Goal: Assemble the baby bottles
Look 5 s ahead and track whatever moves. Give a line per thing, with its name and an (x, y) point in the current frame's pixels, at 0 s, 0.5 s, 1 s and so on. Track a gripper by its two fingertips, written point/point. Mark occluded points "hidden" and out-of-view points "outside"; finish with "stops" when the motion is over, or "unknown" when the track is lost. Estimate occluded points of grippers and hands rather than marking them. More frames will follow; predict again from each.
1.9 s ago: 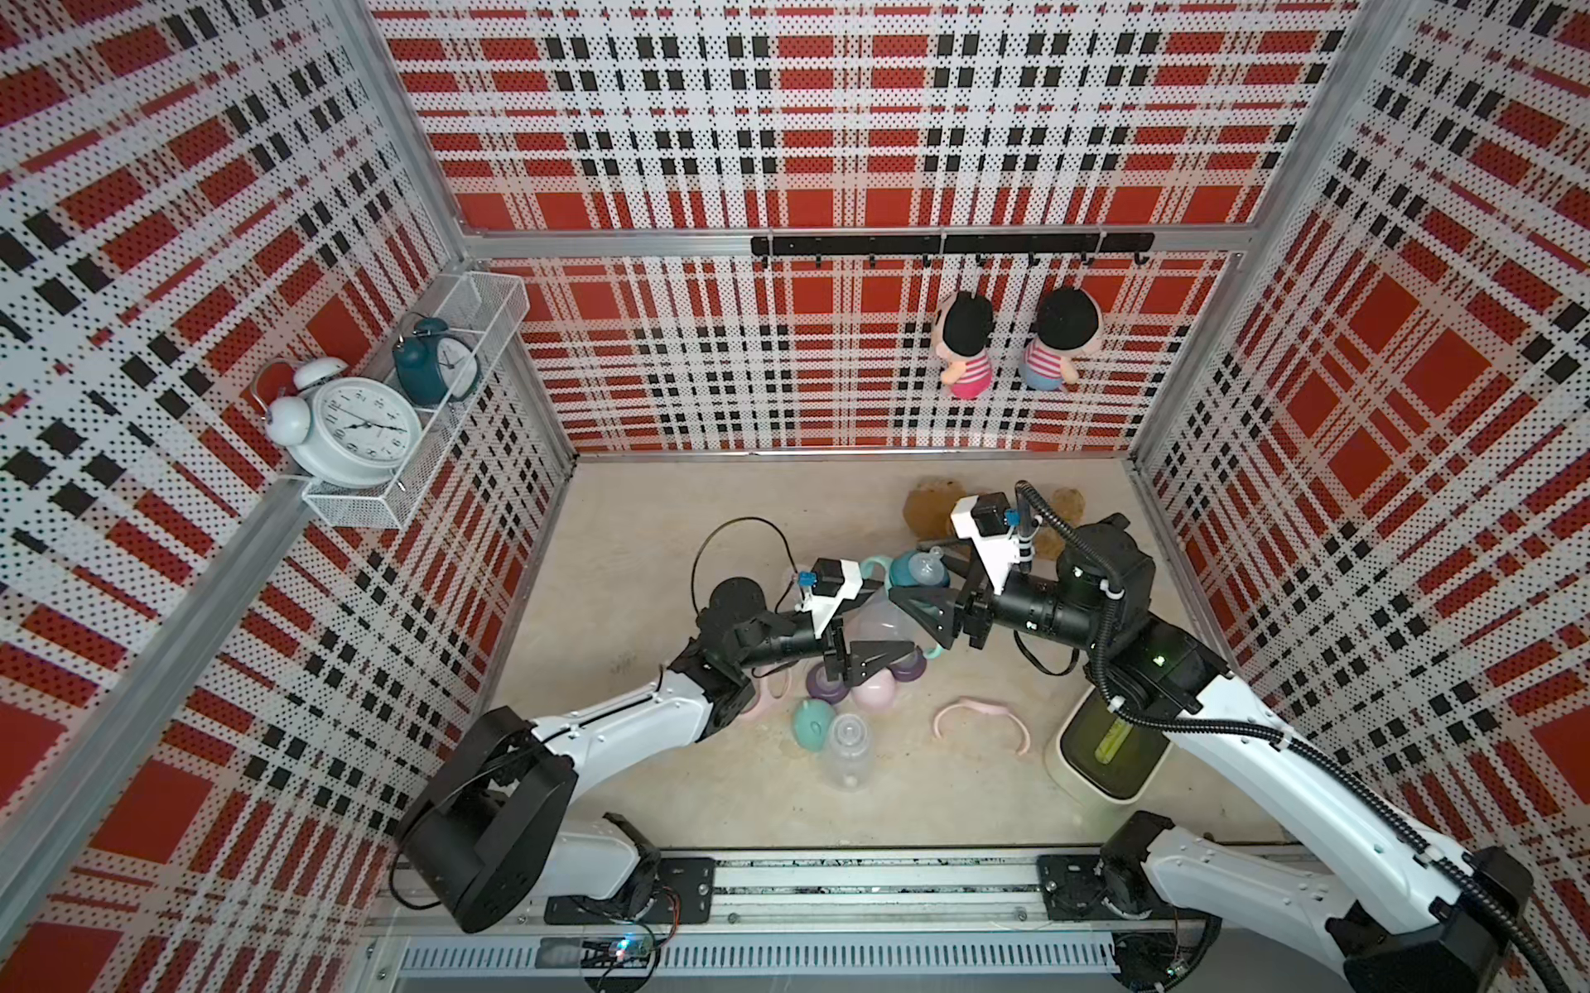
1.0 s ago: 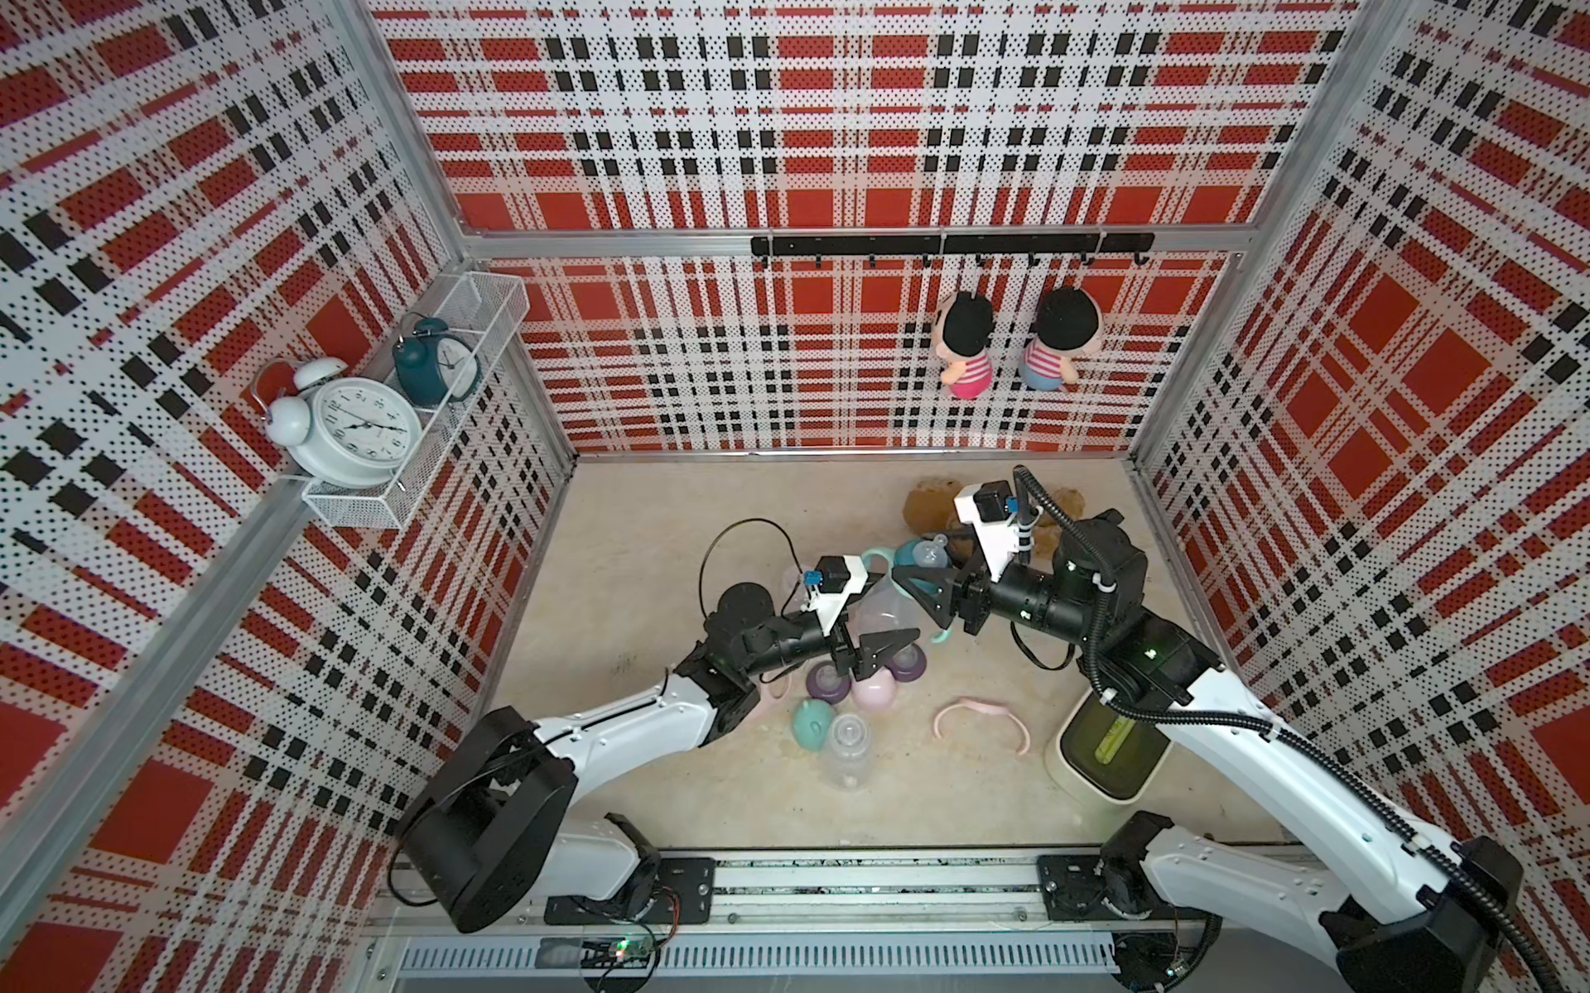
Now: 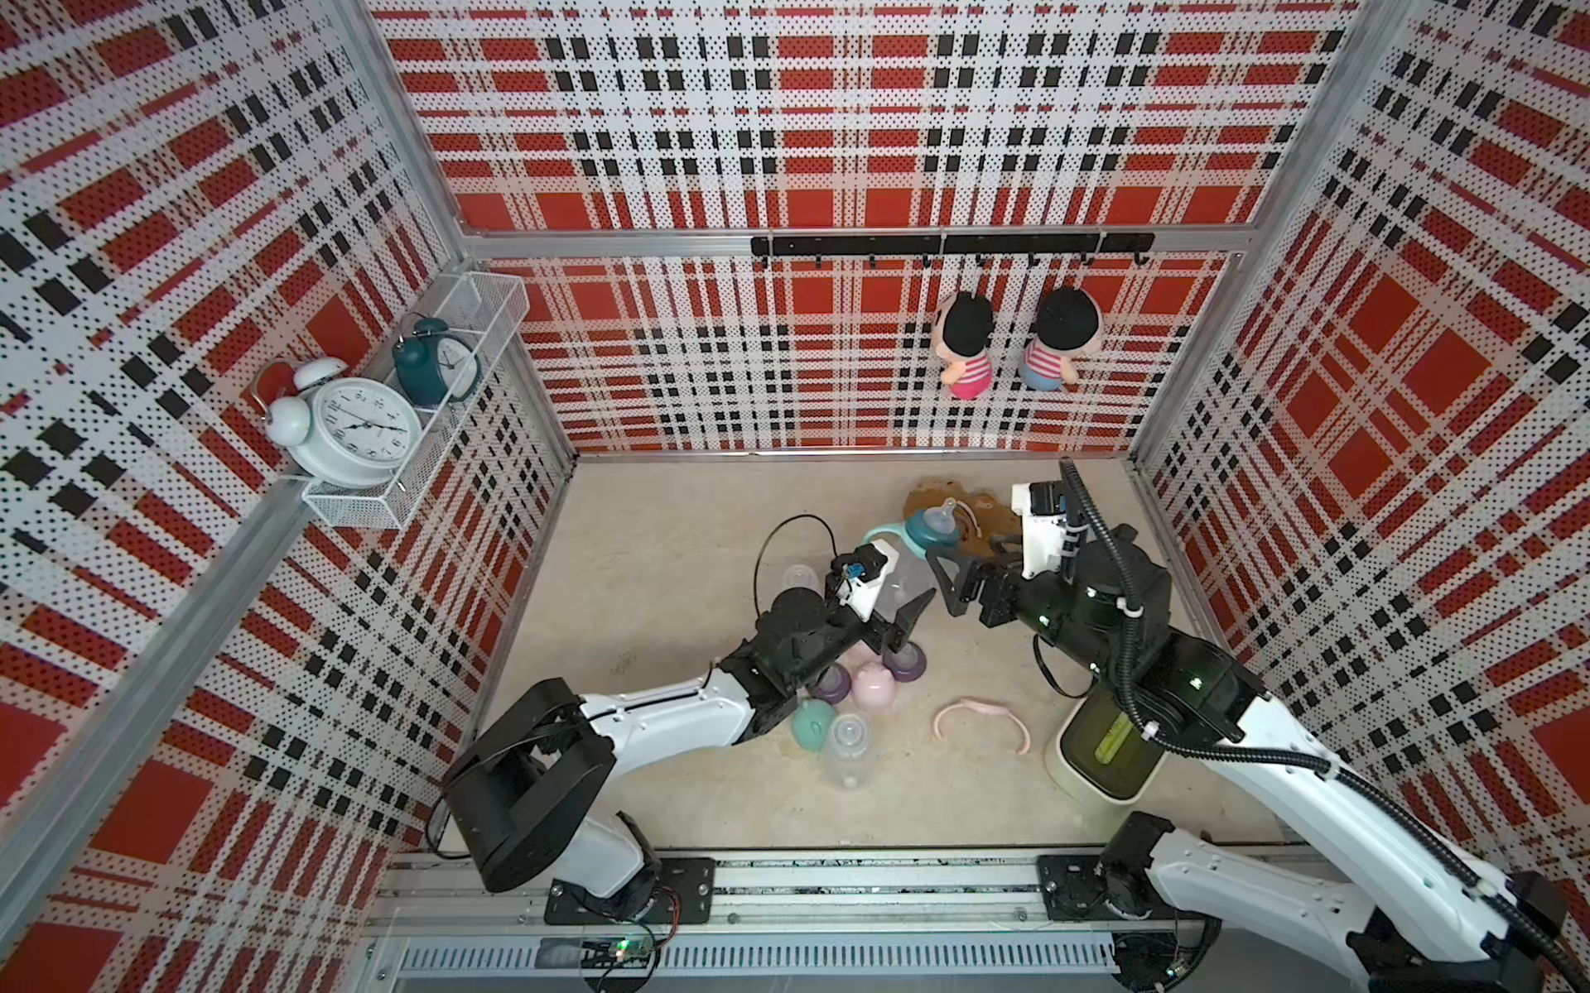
clear baby bottle: (907, 581) (903, 605) (904, 623) (908, 620) (918, 609) (910, 585) (907, 596) (897, 613) (894, 611) (908, 590) (934, 589)
blue nipple collar: (934, 526) (942, 559) (946, 581) (946, 576) (954, 562) (938, 536) (939, 551) (932, 564) (929, 561) (938, 547) (947, 557)
teal handle ring: (924, 549) (931, 577) (933, 598) (935, 595) (946, 584) (928, 556) (927, 571) (919, 583) (917, 581) (931, 562) (943, 571)
robot's left gripper: (891, 554)/(934, 593) (911, 583)/(932, 636) (913, 600)/(928, 654) (911, 597)/(927, 651) (910, 587)/(944, 634) (895, 565)/(939, 604) (895, 579)/(935, 621) (889, 587)/(927, 633) (888, 583)/(925, 628) (858, 566)/(907, 608) (802, 550)/(856, 580)
robot's right gripper: (931, 549)/(991, 538) (923, 589)/(963, 549) (909, 586)/(940, 546) (911, 581)/(935, 549) (915, 557)/(945, 539) (926, 556)/(975, 544) (919, 573)/(965, 551) (901, 578)/(939, 556) (899, 571)/(926, 555) (912, 556)/(947, 543) (929, 562)/(967, 555)

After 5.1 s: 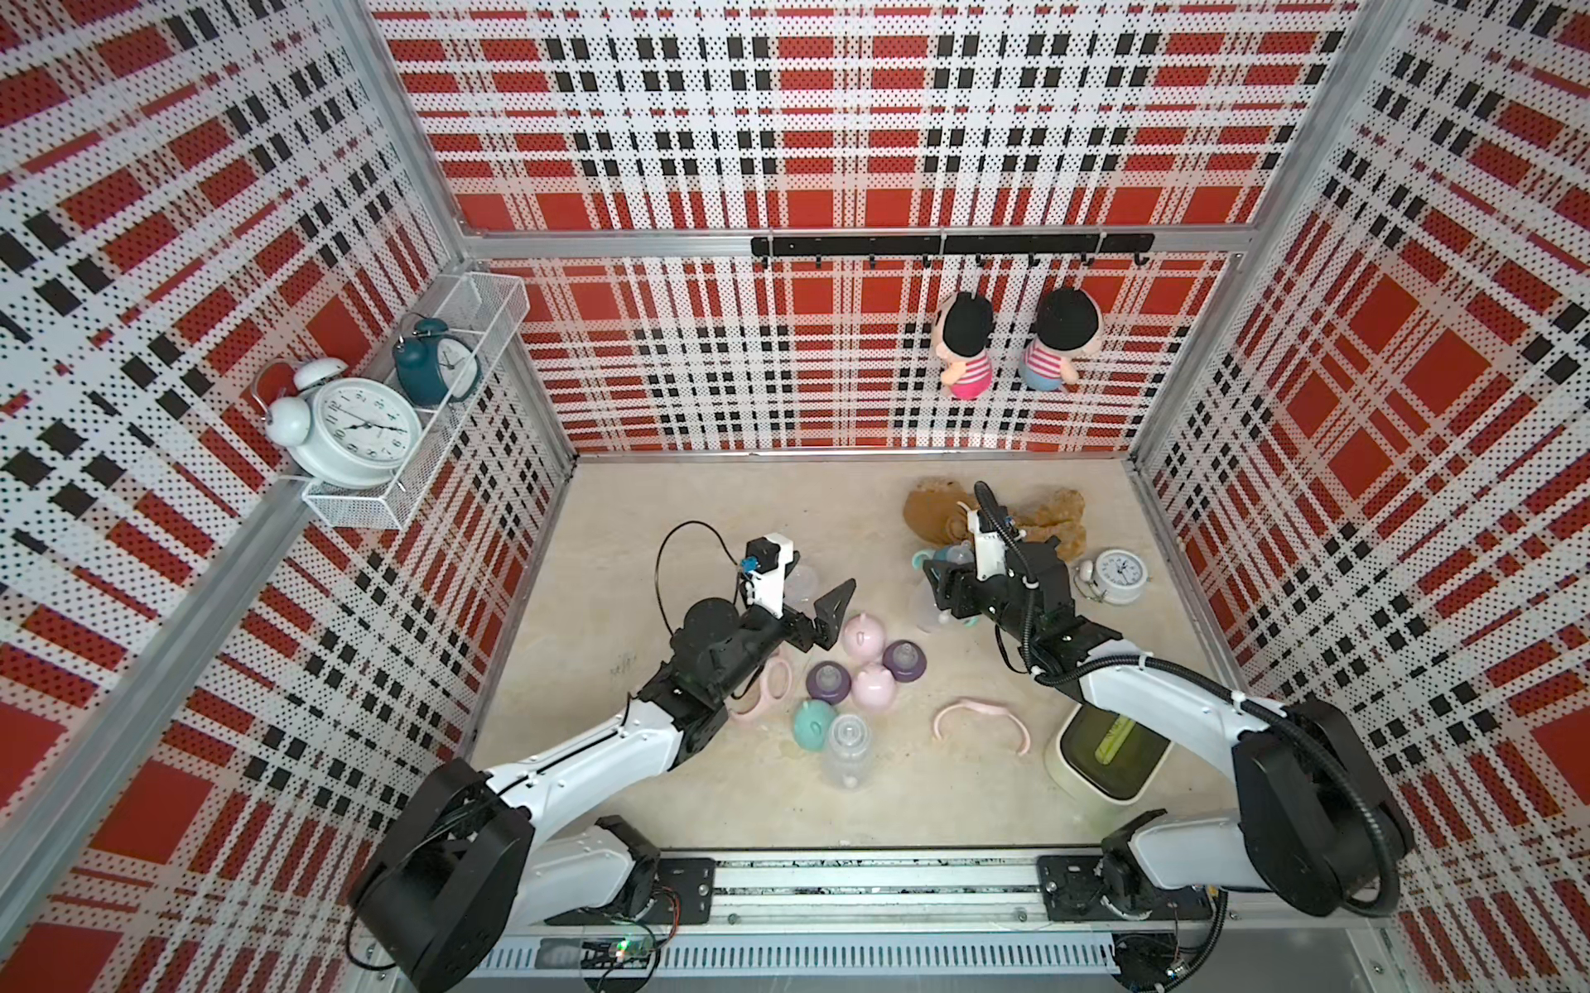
robot's left gripper: (799, 554)/(852, 583) (793, 558)/(847, 585) (792, 558)/(845, 585) (785, 556)/(839, 581) (757, 551)/(810, 566) (696, 547)/(747, 542) (656, 556)/(704, 538) (642, 558)/(690, 539) stops
robot's right gripper: (927, 563)/(966, 556) (923, 560)/(962, 552) (917, 557)/(962, 546) (912, 560)/(966, 545) (886, 556)/(937, 531) (822, 635)/(863, 595) (798, 694)/(829, 646) (799, 732)/(826, 684) (795, 742)/(821, 697) stops

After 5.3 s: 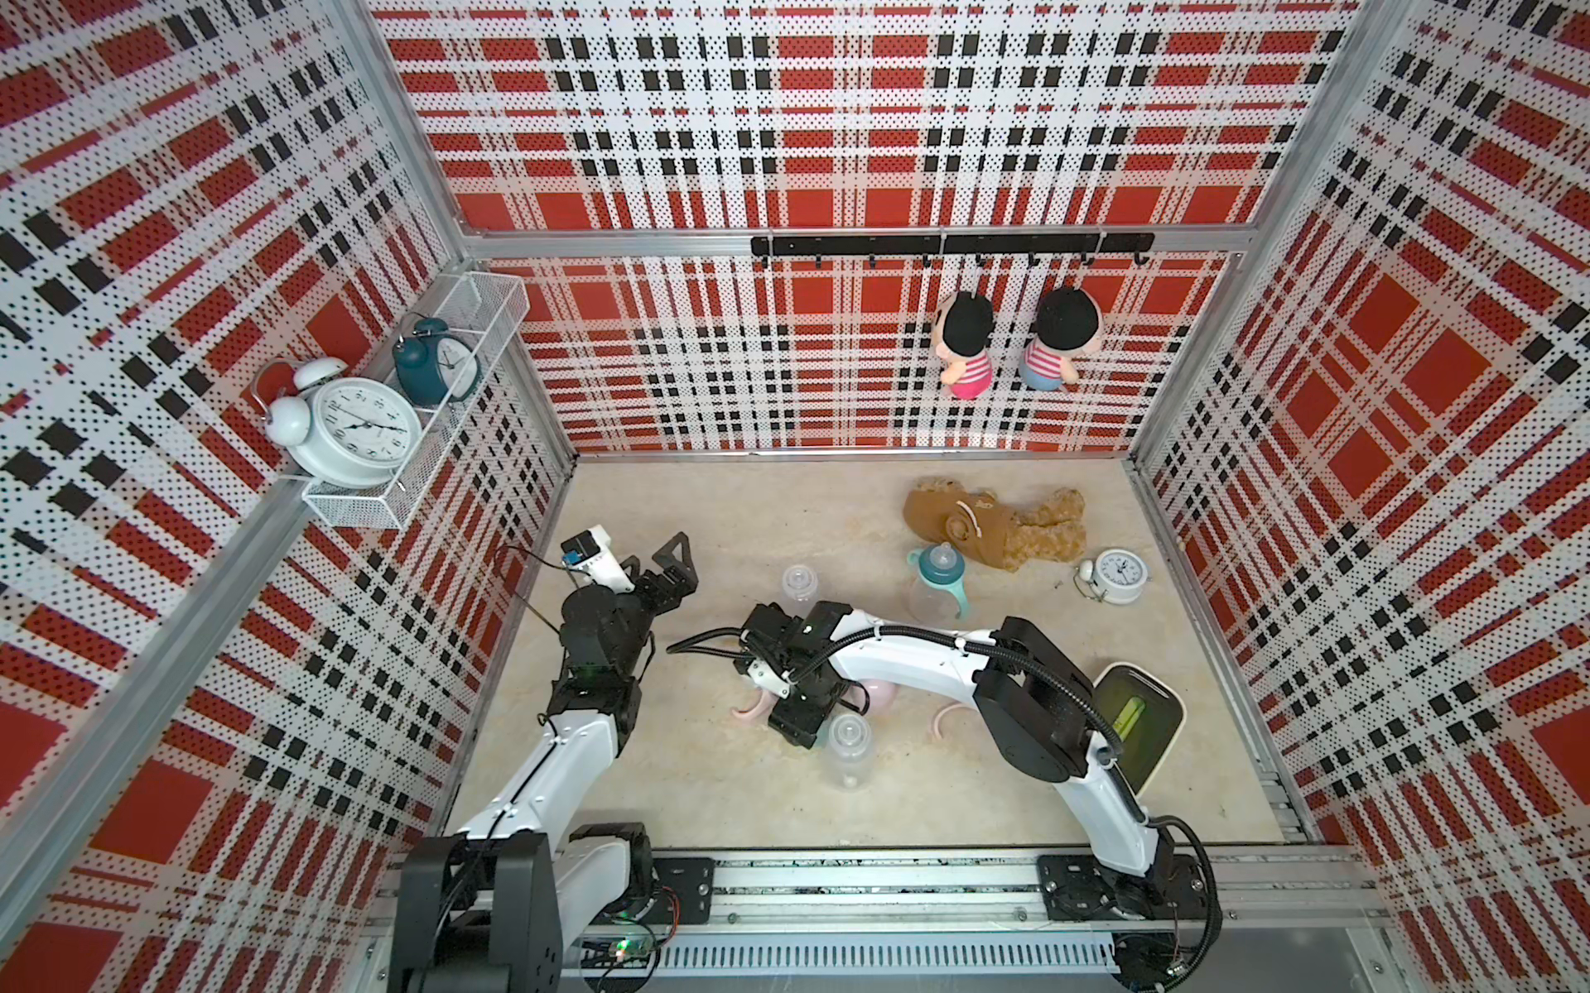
teal bottle cap: (812, 722) (810, 717) hidden hidden (949, 551) stops
robot's left gripper: (635, 559)/(683, 538) (638, 559)/(686, 538) (657, 559)/(706, 543) (707, 548)/(758, 546) (735, 548)/(784, 550) stops
robot's right gripper: (791, 742)/(814, 704) (783, 722)/(806, 683) (793, 659)/(821, 623) (877, 575)/(917, 554) (932, 549)/(975, 537) (929, 559)/(970, 547) stops

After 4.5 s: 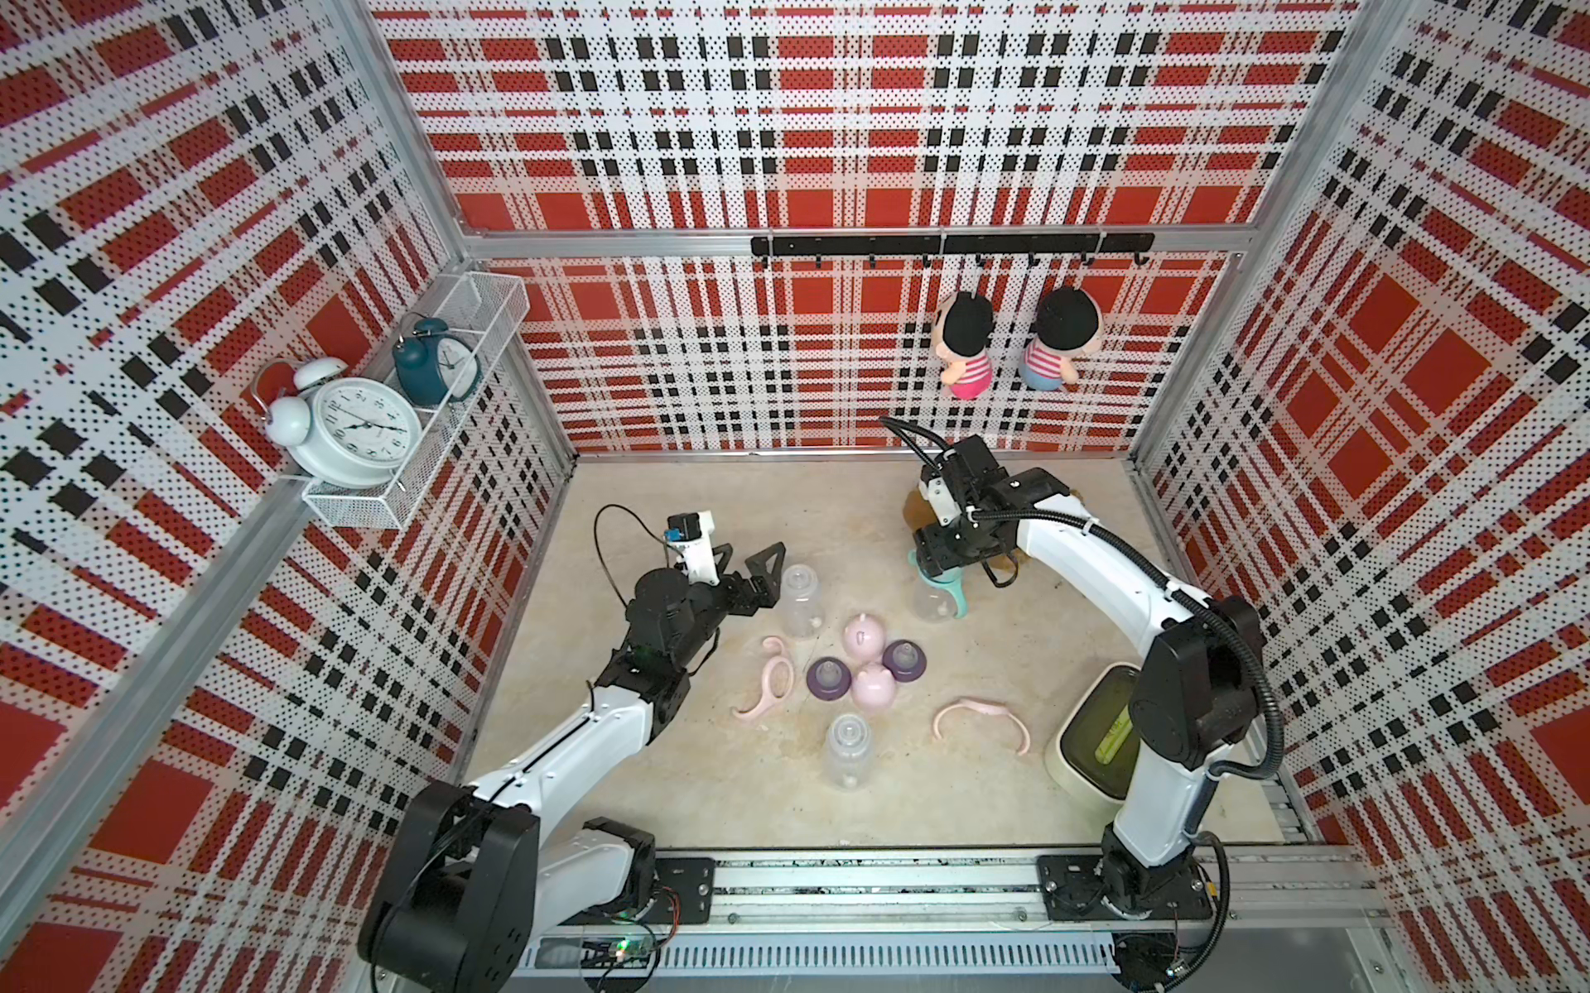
clear baby bottle: (850, 750) (850, 750) (850, 750) (850, 750) (850, 750) (850, 750) (850, 750) (850, 750) (850, 750) (852, 746) (870, 711)
robot's left gripper: (733, 547)/(784, 549) (734, 549)/(785, 550) (735, 545)/(786, 547) (734, 545)/(785, 547) (734, 546)/(786, 548) (734, 548)/(786, 549) (743, 546)/(796, 553) (738, 549)/(792, 554) (737, 550)/(791, 556) (738, 550)/(792, 556) (763, 557)/(817, 572)
robot's right gripper: (923, 560)/(964, 547) (923, 565)/(964, 550) (922, 575)/(963, 560) (919, 574)/(963, 558) (919, 571)/(968, 553) (928, 544)/(985, 525) (885, 644)/(931, 604) (847, 738)/(882, 683) (822, 765)/(857, 713) (823, 749)/(851, 716) (848, 699)/(879, 671)

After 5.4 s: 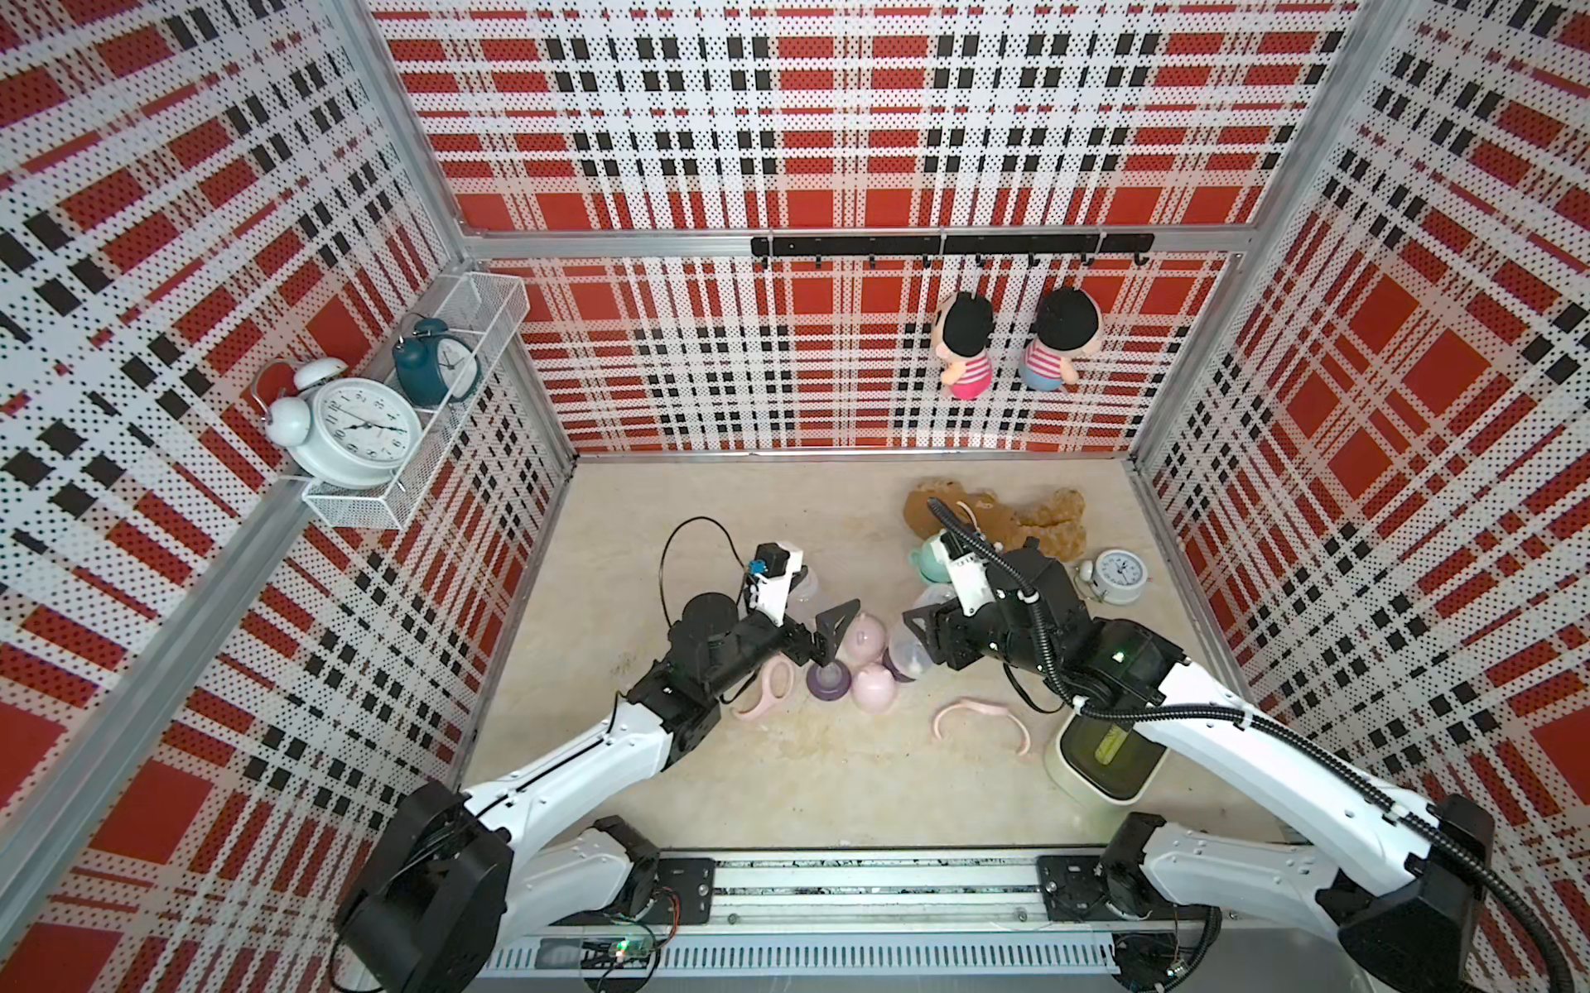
clear baby bottle: (914, 638) (917, 613) (905, 607) (894, 601) (882, 595) (868, 594) stops
robot's left gripper: (809, 570)/(859, 606) (870, 609)/(904, 665) (895, 591)/(926, 649) (902, 594)/(927, 642) (884, 585)/(909, 630) (869, 582)/(896, 627) stops
robot's right gripper: (905, 618)/(941, 600) (906, 595)/(938, 573) (882, 599)/(909, 576) (878, 597)/(910, 571) (912, 588)/(960, 557) (946, 655)/(999, 639) (944, 713)/(995, 699) (958, 723)/(997, 713) (956, 696)/(977, 692) (940, 683)/(991, 675) (969, 732)/(1018, 728)

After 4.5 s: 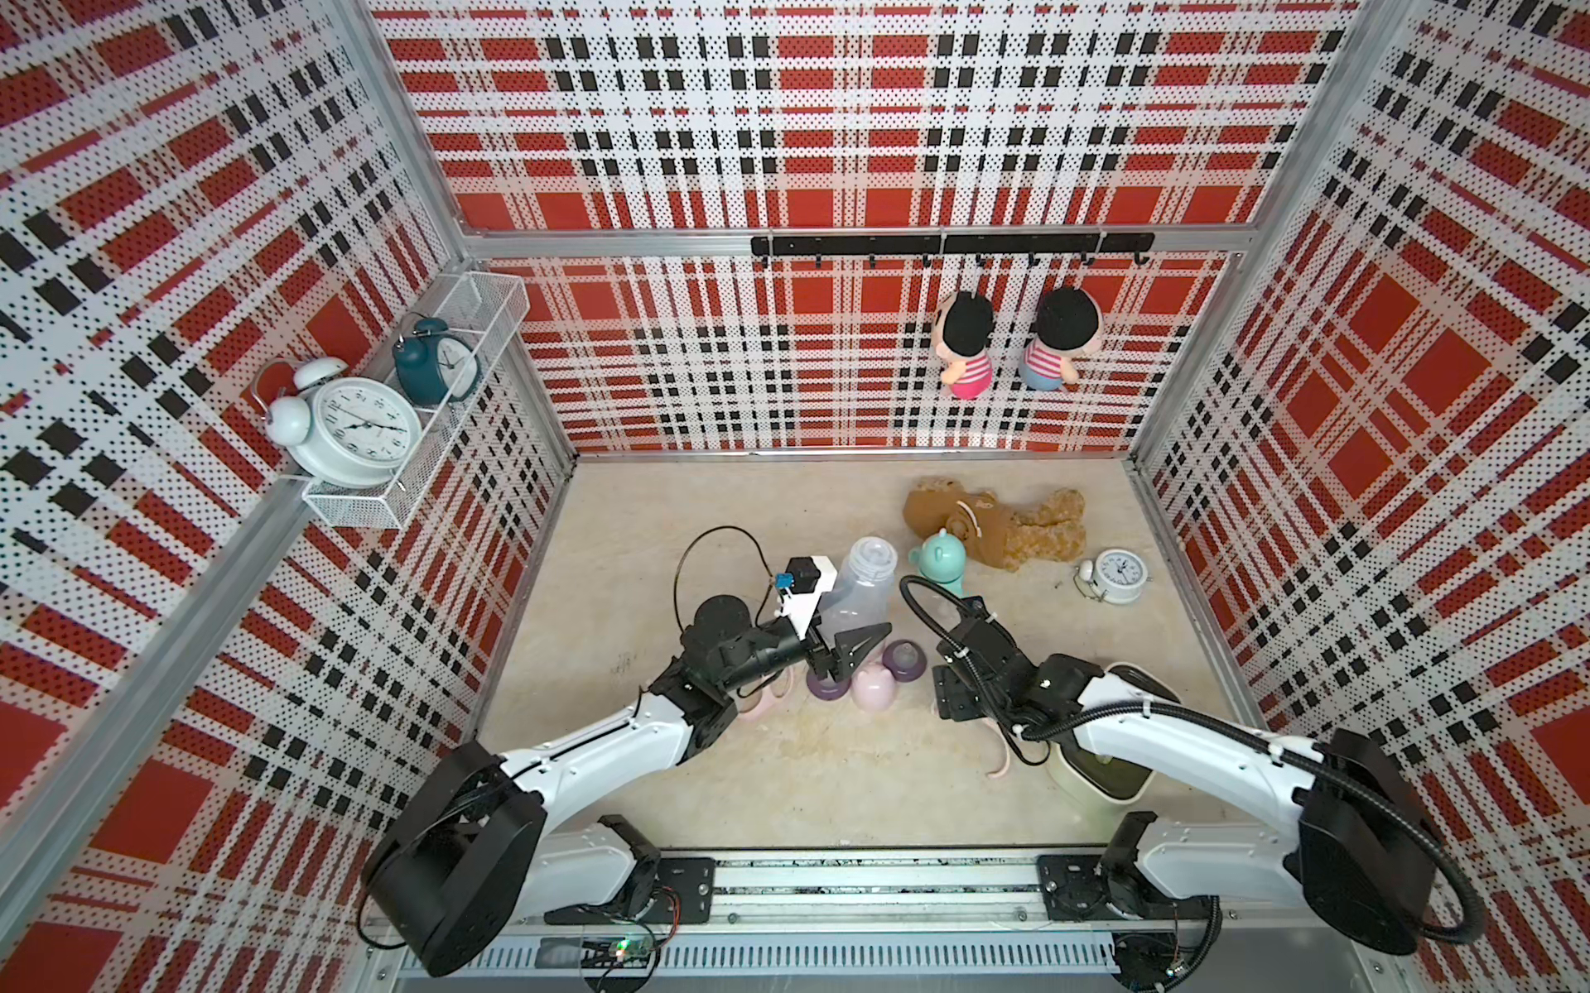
pink handle ring: (976, 722) (978, 722) (978, 721) (977, 716) (970, 643) (949, 550) (917, 524) (887, 546) hidden hidden (874, 564)
robot's right gripper: (940, 683)/(991, 675) (969, 732)/(1018, 728) (981, 748)/(1008, 748) (991, 746)/(998, 746) (992, 686)/(1000, 686) (985, 565)/(993, 565) (961, 543)/(969, 541) (940, 559)/(948, 556) (940, 565)/(947, 561) (911, 596)/(943, 574) (920, 603)/(985, 569)

